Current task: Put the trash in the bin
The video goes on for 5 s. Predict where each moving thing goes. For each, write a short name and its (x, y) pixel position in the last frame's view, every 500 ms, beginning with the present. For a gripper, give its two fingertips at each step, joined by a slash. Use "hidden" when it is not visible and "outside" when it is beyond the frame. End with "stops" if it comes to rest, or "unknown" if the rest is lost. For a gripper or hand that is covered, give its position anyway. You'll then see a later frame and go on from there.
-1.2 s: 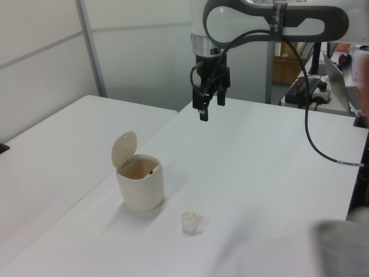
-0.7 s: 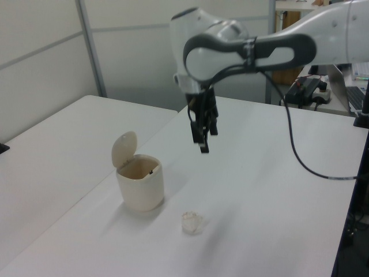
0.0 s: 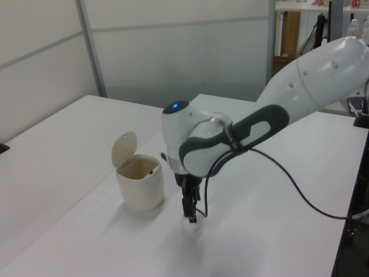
crumpled white paper ball: (192, 222) (188, 218) (164, 186) (141, 153) hidden hidden hidden hidden hidden hidden hidden
gripper: (197, 200)/(193, 221) (192, 214)/(189, 227) (172, 188)/(169, 196) (137, 149)/(132, 156) (153, 147)/(141, 164) (195, 127)/(178, 143) (215, 113)/(195, 128) (219, 113)/(200, 128) (220, 112)/(201, 127) (222, 112)/(203, 126) (226, 109)/(206, 123)

